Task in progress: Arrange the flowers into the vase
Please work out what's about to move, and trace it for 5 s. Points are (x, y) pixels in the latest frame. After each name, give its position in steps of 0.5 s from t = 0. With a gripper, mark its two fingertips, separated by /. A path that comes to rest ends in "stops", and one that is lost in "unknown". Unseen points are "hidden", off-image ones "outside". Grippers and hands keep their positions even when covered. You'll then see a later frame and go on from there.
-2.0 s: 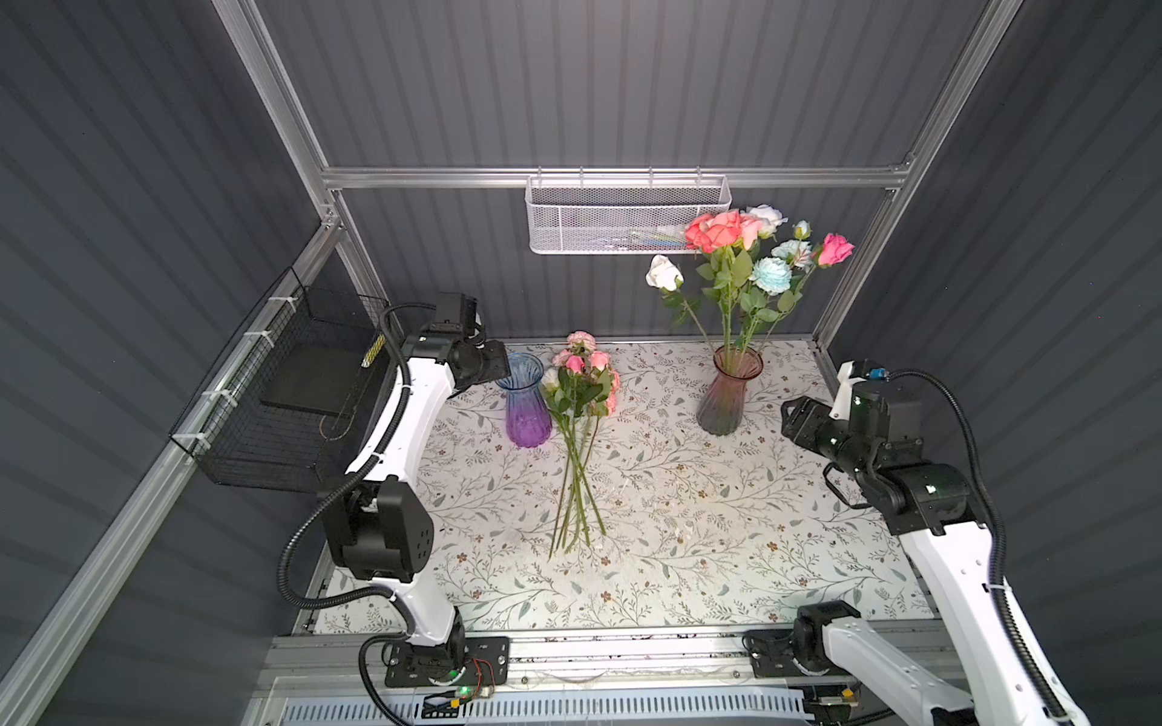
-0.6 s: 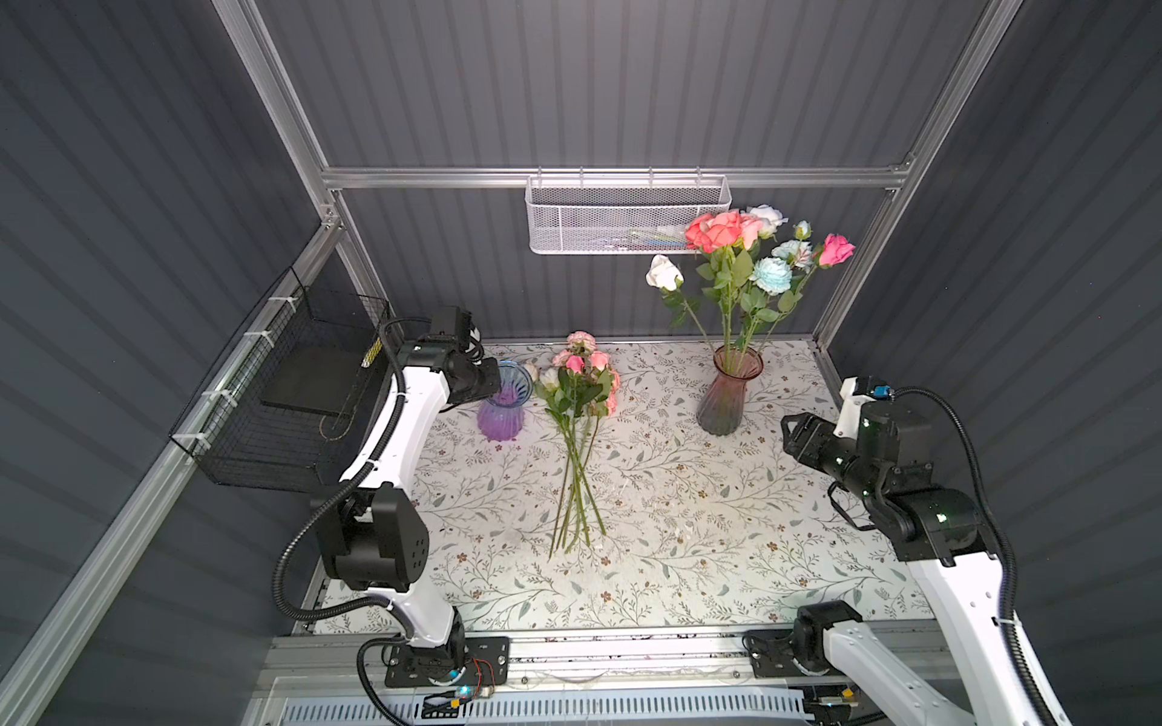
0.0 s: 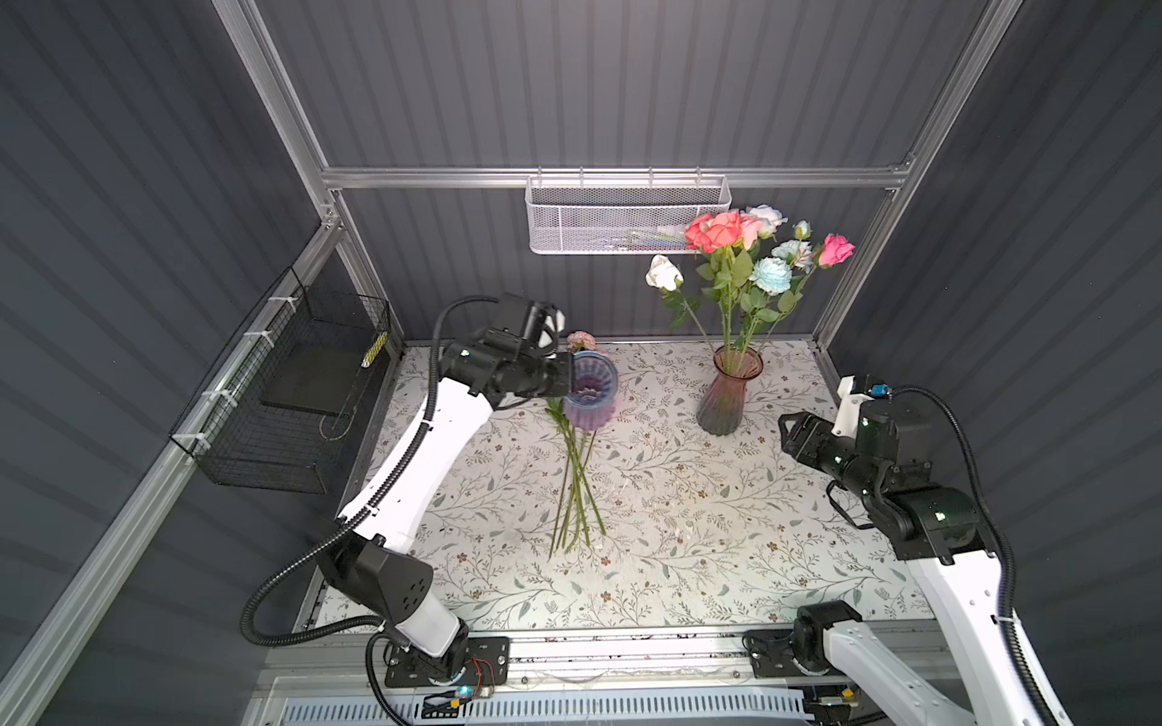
blue-purple glass vase: (588, 390) (609, 416) (631, 442) stops
robot's left gripper: (570, 380)/(574, 379) (634, 431)/(638, 431) (629, 430)/(636, 431) (602, 401)/(624, 404) (536, 376)/(551, 375) (560, 444)/(565, 442) (572, 453)/(578, 453) (573, 453)/(575, 453) (569, 424)/(570, 424) (565, 429)/(577, 429) (567, 454)/(579, 454)
robot's right gripper: (781, 419)/(811, 432) (777, 426)/(807, 438) (775, 430)/(804, 443) (774, 430)/(803, 443) (771, 431)/(791, 438) (752, 460)/(760, 462) (747, 461)/(756, 463) stops

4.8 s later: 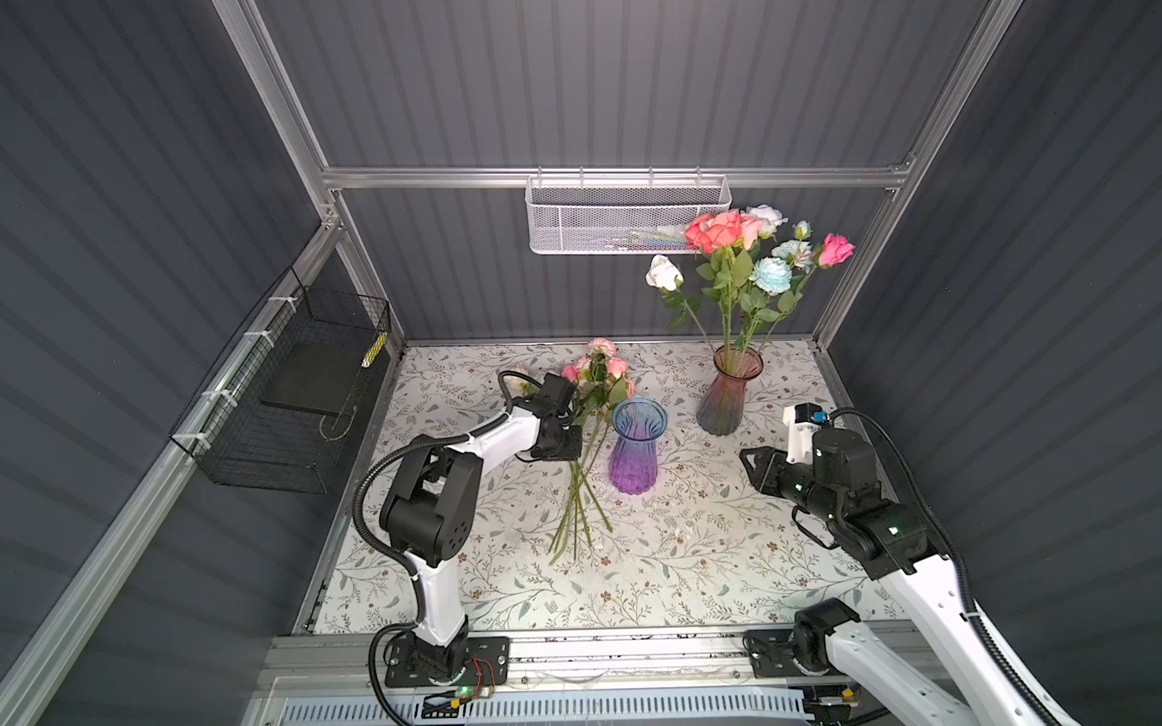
pale pink peony stem with yellow bud: (583, 430) (583, 430) (582, 430) (582, 430) (582, 431) (581, 432) (580, 429) (570, 387) (541, 255) (562, 159) (619, 200)
robot's left gripper: (565, 454)/(578, 453) (571, 454)/(582, 454) (576, 458)/(578, 458) (574, 450)/(578, 450) (572, 451)/(581, 451) (571, 443)/(581, 444) (573, 448)/(574, 448) (566, 411)/(568, 411) (540, 386)/(542, 386) (588, 247)/(590, 248) (630, 300)/(631, 301)
robot's right gripper: (741, 453)/(755, 457) (743, 452)/(758, 456) (744, 455)/(759, 459) (743, 455)/(758, 459) (743, 456)/(760, 460) (743, 456)/(760, 460) (743, 456)/(761, 460) (743, 456)/(760, 461) (732, 432)/(753, 435) stops

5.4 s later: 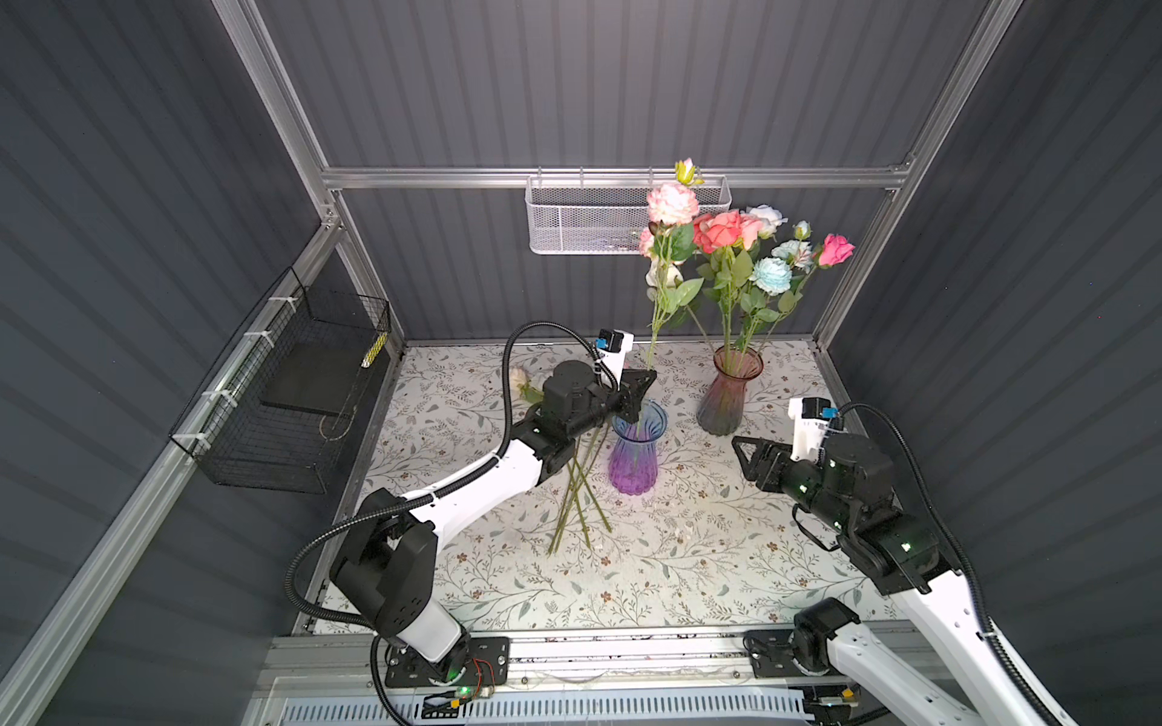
pale pink peony stem with yellow bud: (666, 290) (655, 310) stops
peach peony stem: (597, 436) (597, 436) (597, 436) (597, 436) (597, 436) (597, 436) (596, 435) (589, 417) (571, 371) (556, 368) (540, 365)
light pink rose: (590, 445) (590, 445) (590, 445) (590, 445) (590, 445) (590, 445) (590, 444) (585, 428) (574, 398) (570, 420) (565, 442)
robot's left gripper: (651, 371)/(653, 372) (639, 381)/(649, 385) (622, 365)/(641, 374) (564, 380)/(587, 384) (578, 446)/(587, 447) (587, 446)/(593, 446) (589, 454)/(595, 455) (584, 432)/(586, 432) (560, 395)/(563, 395) (538, 393)/(540, 393) (542, 412)/(544, 413)

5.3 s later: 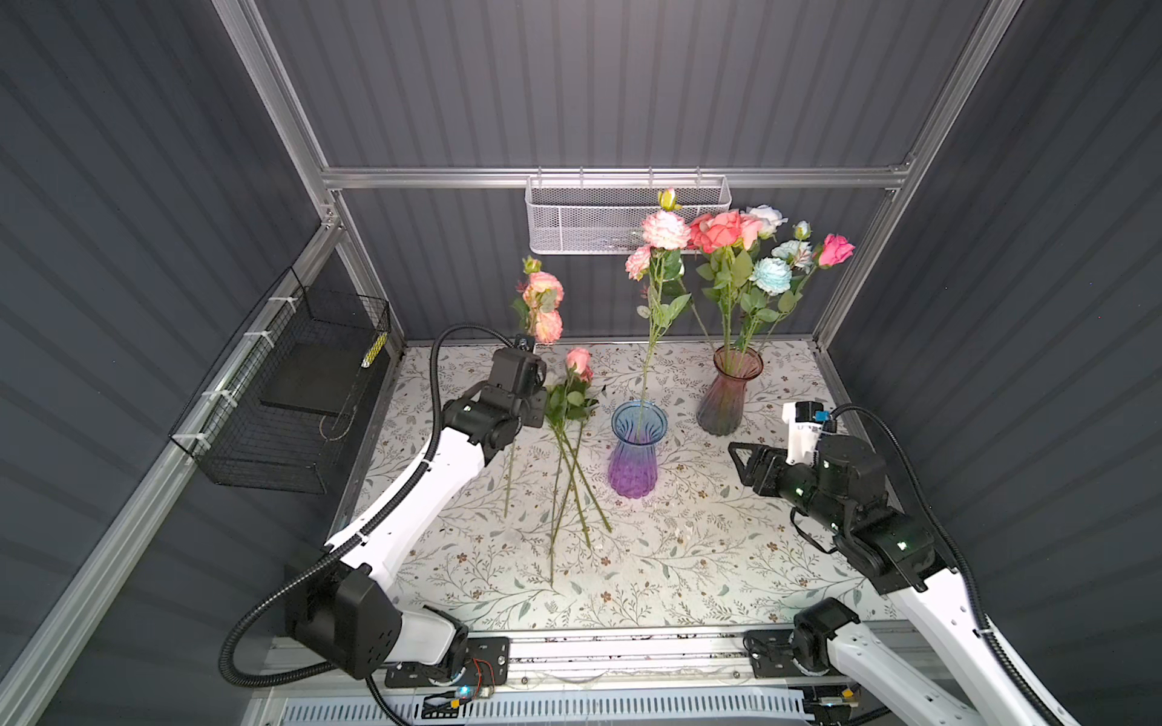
peach peony stem: (532, 363) (546, 346) (566, 247) (604, 293) (626, 335) (626, 356) stops
hot pink rose: (574, 446) (574, 446) (574, 446) (574, 446) (574, 446) (574, 446) (574, 446) (574, 446) (575, 446) (570, 430) (560, 394)
robot's left gripper: (525, 394)/(528, 395) (535, 386)/(537, 386) (592, 320)/(594, 321) (633, 344)/(635, 345) (622, 369)/(637, 374) (594, 375)/(625, 387) (544, 442)/(563, 442) (577, 436)/(588, 437) (578, 438)/(587, 439) (582, 442)/(583, 442) (574, 395)/(575, 395)
robot's right gripper: (730, 446)/(754, 449) (728, 446)/(752, 449) (726, 434)/(748, 435) (729, 434)/(751, 436) (725, 438)/(748, 440) (725, 440)/(749, 442) (716, 451)/(740, 454) (713, 464)/(730, 468) (716, 462)/(734, 466) (718, 462)/(737, 466) (708, 459)/(726, 458)

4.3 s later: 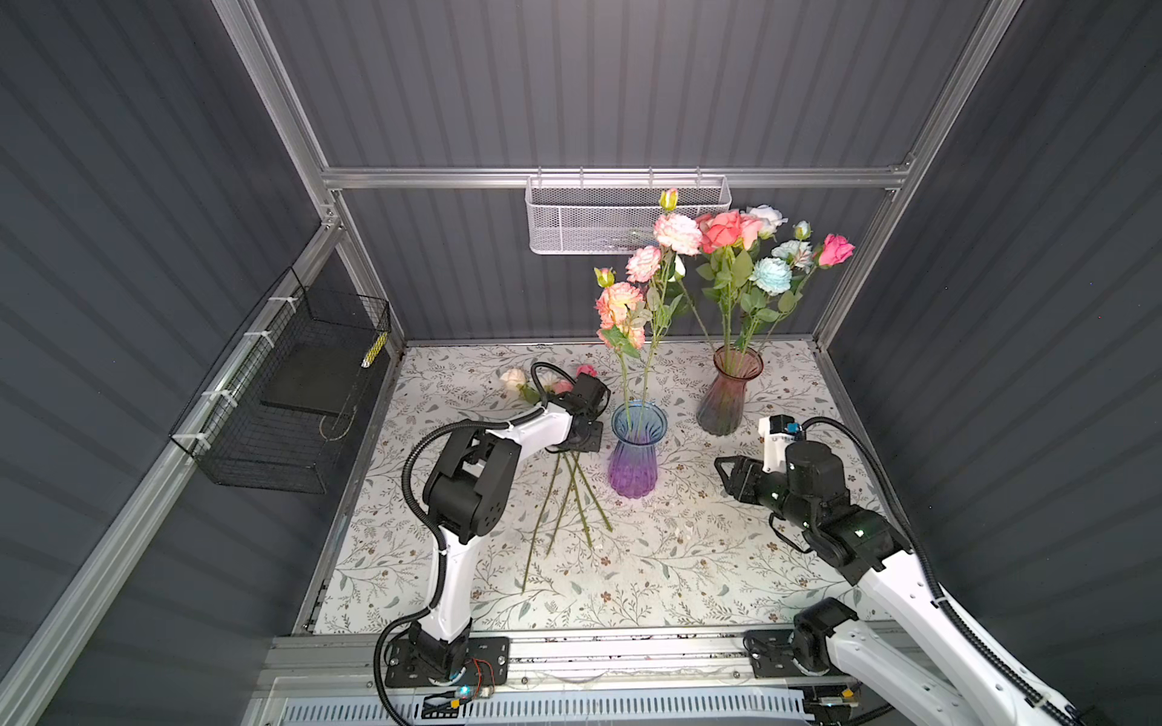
hot pink rose: (576, 446) (565, 411) (547, 369) (526, 314) (579, 245) (632, 305) (650, 347) (677, 372) (698, 379) stops
robot's left gripper: (580, 441)/(585, 442) (584, 421)/(586, 421) (549, 404)/(551, 405) (555, 342)/(557, 342) (608, 283)/(610, 284) (645, 326)/(646, 327) (659, 366)/(661, 367) (645, 374)/(670, 391) (564, 397)/(594, 407) (547, 451)/(564, 454) (547, 471)/(560, 474)
robot's right gripper: (716, 462)/(735, 465) (720, 460)/(739, 463) (694, 461)/(709, 456) (697, 458)/(711, 451) (707, 458)/(724, 452) (712, 462)/(730, 455) stops

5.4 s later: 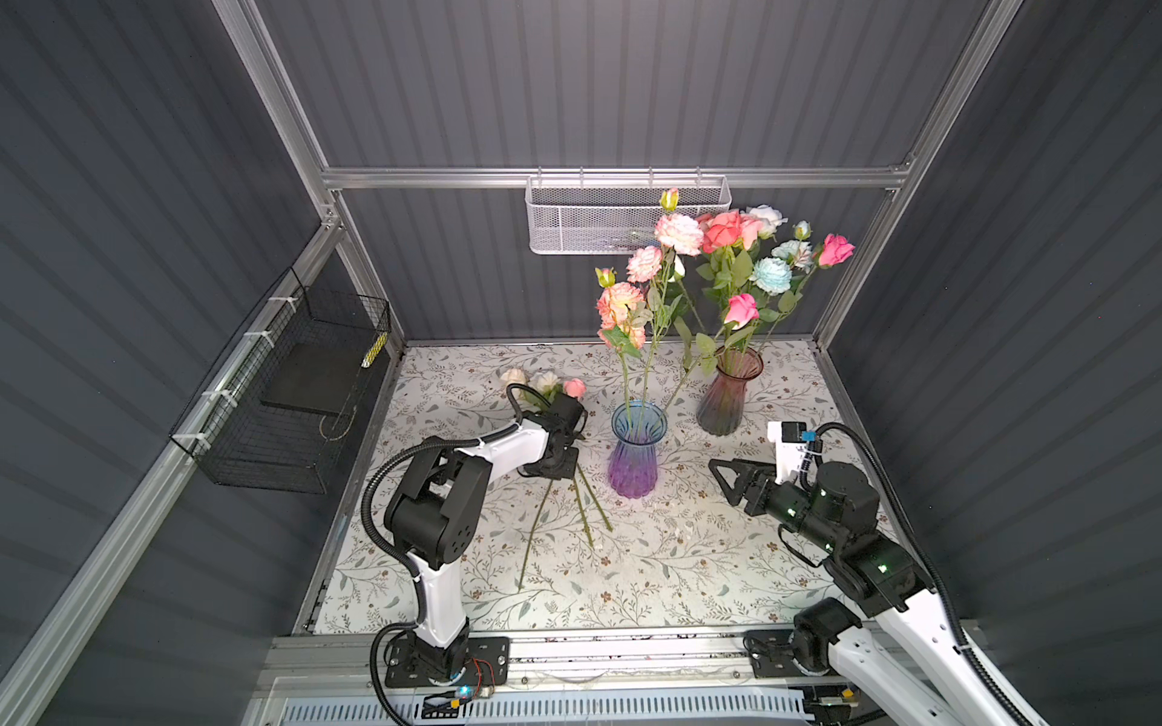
light pink rose: (554, 466) (552, 446) (519, 403) (513, 339) (529, 277) (604, 294) (621, 316) (638, 351) (645, 381) (653, 384) (697, 387)
robot's left gripper: (554, 471)/(556, 471) (554, 449)/(556, 449) (532, 424)/(533, 424) (541, 362)/(543, 363) (565, 322)/(566, 323) (625, 319)/(627, 320) (635, 325)/(637, 326) (642, 357)/(649, 362) (625, 366)/(646, 380) (559, 394)/(593, 407) (521, 443)/(551, 441)
robot's right gripper: (710, 463)/(731, 462) (711, 464)/(731, 463) (685, 472)/(700, 468) (687, 463)/(702, 458) (690, 457)/(706, 453) (699, 459)/(716, 453) (702, 465)/(720, 460) stops

